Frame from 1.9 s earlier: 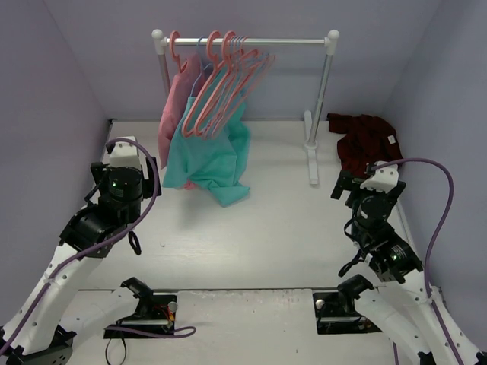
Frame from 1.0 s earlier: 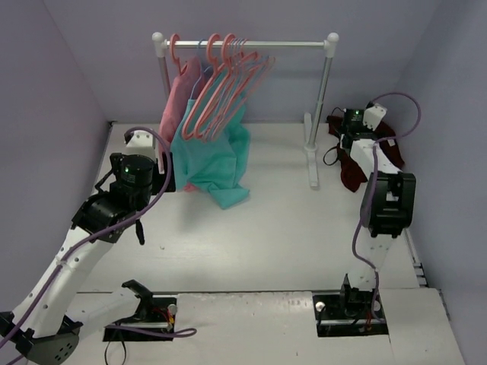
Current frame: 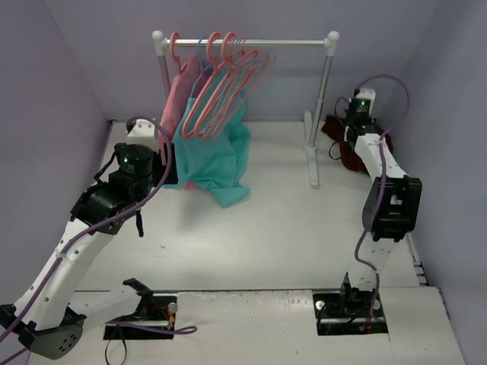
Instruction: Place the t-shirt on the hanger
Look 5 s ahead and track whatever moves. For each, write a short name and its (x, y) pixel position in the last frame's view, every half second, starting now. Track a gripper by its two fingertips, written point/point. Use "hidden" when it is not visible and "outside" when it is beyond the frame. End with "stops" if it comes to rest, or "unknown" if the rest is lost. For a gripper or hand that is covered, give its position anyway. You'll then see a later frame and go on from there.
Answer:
dark red t-shirt: (359, 142) (271, 129) (268, 171) (265, 189) (262, 208) (260, 220) (260, 220) (260, 220) (260, 221) (272, 140) (264, 147)
robot's left gripper: (145, 162)/(170, 162) (137, 152)/(164, 152) (145, 168)/(170, 169) (157, 176)/(180, 179) (200, 163)/(220, 168) (245, 167)/(260, 173) (250, 174)/(263, 180) (243, 162)/(254, 167) (253, 179)/(253, 179) (241, 114)/(241, 114) (217, 170)/(217, 170)
robot's right gripper: (353, 131)/(354, 131) (305, 85)/(307, 84) (280, 155)/(281, 155) (256, 220)/(269, 209) (289, 196)/(299, 195) (289, 203)/(305, 204) (287, 206)/(294, 207) (293, 207)/(293, 207) (293, 207)/(293, 207) (309, 126)/(309, 126) (296, 182)/(317, 173)

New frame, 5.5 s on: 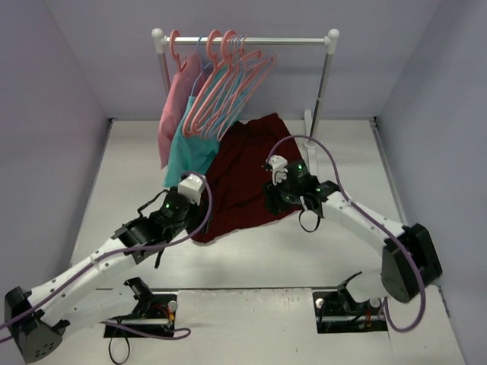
dark red t-shirt: (250, 180) (250, 182) (250, 182) (250, 182) (250, 182) (244, 170) (236, 155) (236, 173) (238, 200) (238, 207) (238, 211)
robot's left gripper: (194, 210)/(211, 216) (210, 216)/(225, 222) (218, 219)/(228, 223) (223, 217)/(223, 217) (220, 217)/(220, 217) (213, 150)/(213, 150) (168, 95)/(168, 95) (188, 90)/(188, 90) (199, 198)/(199, 198) (190, 205)/(208, 210) (177, 207)/(196, 207)
robot's right gripper: (268, 207)/(276, 202) (267, 207)/(279, 200) (275, 197)/(287, 190) (274, 203)/(284, 197) (270, 208)/(274, 206) (281, 135)/(281, 135) (299, 88)/(299, 88) (274, 94)/(274, 94) (281, 197)/(281, 197) (267, 192)/(280, 186) (235, 94)/(247, 95)

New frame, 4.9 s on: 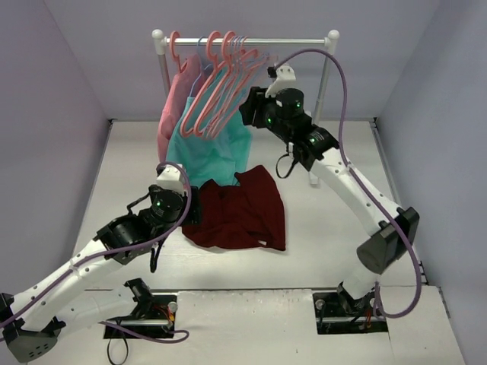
thin pink wire hanger: (244, 90) (247, 89) (250, 87) (256, 90) (265, 92) (278, 91) (283, 91) stops
robot's left gripper: (179, 203)/(198, 204) (177, 210)/(196, 211) (179, 212)/(198, 213) (182, 212)/(201, 214) (183, 212)/(203, 213) stops
robot's right gripper: (242, 107)/(254, 107) (228, 98)/(238, 99) (236, 97)/(237, 97) (252, 100)/(253, 100) (259, 101)/(259, 101) (288, 101)/(288, 101) (282, 106)/(293, 106) (273, 104)/(294, 106) (259, 88)/(287, 97) (261, 99)/(287, 109) (273, 107)/(295, 113)

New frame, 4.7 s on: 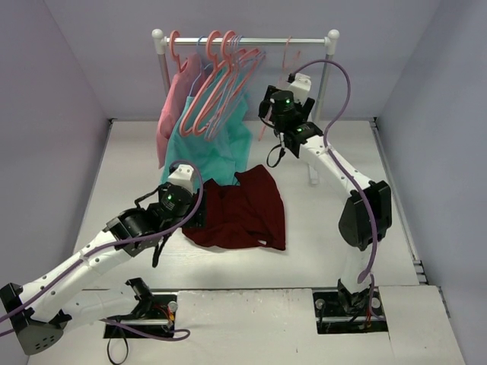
thin pink wire hanger: (282, 90) (284, 91) (290, 93) (289, 91) (291, 91) (293, 91) stops
robot's right gripper: (270, 106)/(294, 114) (271, 109)/(291, 113) (279, 112)/(286, 112) (277, 113)/(292, 114) (280, 111)/(290, 113) (284, 112)/(291, 113) (289, 112)/(291, 112) (293, 113)/(293, 113) (290, 111)/(299, 111) (294, 104)/(299, 104) (295, 100)/(298, 100)

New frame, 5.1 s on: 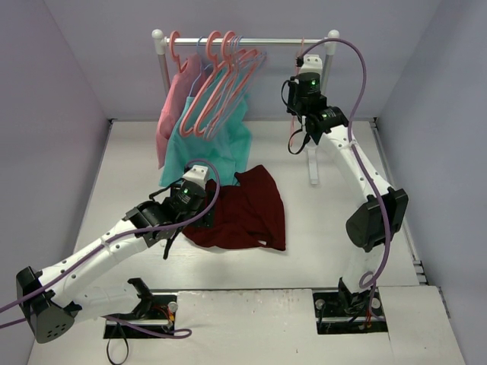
thin pink wire hanger: (296, 90) (297, 90) (307, 94) (311, 144) (315, 166) (318, 176) (312, 186) (306, 193) (292, 202) stops
robot's left gripper: (191, 210)/(210, 213) (191, 210)/(210, 213) (193, 208)/(212, 211) (204, 212)/(222, 215) (226, 223)/(241, 225) (236, 223)/(250, 224) (229, 236)/(230, 236) (224, 238)/(224, 238) (207, 213)/(207, 213) (208, 225)/(222, 228) (208, 227)/(220, 231)
robot's right gripper: (294, 100)/(298, 100) (294, 102)/(294, 102) (309, 99)/(309, 99) (311, 155)/(311, 155) (317, 172)/(317, 172) (322, 183)/(322, 183) (316, 192)/(316, 192) (310, 199)/(310, 199) (297, 207)/(297, 207) (301, 208)/(301, 208) (302, 207)/(302, 207)

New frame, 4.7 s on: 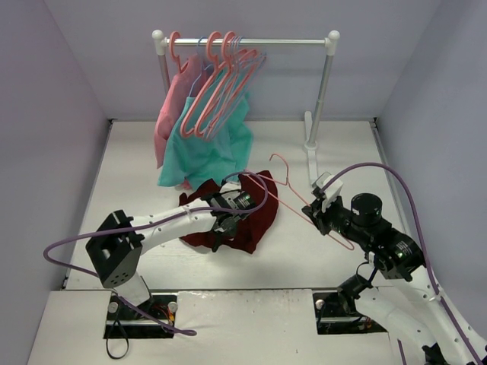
dark red t-shirt: (233, 213) (232, 213) (232, 213) (232, 213) (232, 212) (227, 207) (225, 204) (226, 204) (224, 207) (214, 206) (208, 209)
thin pink wire hanger: (295, 202) (296, 201) (296, 201) (297, 201) (294, 202) (285, 206) (272, 211) (263, 212) (253, 202) (244, 180) (237, 181)
robot's left gripper: (210, 226)/(223, 229) (207, 221)/(219, 225) (211, 225)/(217, 228) (212, 227)/(216, 229) (212, 226)/(212, 226) (203, 195)/(203, 195) (201, 196)/(201, 196) (197, 199)/(197, 199) (198, 192)/(198, 192) (202, 142)/(202, 142) (204, 164)/(204, 164)
robot's right gripper: (302, 207)/(302, 207) (302, 207)/(302, 207) (302, 207)/(302, 207) (303, 206)/(303, 206) (303, 206)/(303, 206) (294, 211)/(294, 211) (283, 219)/(283, 219) (279, 221)/(279, 221) (269, 209)/(269, 209) (258, 175)/(258, 175) (248, 187)/(248, 187)

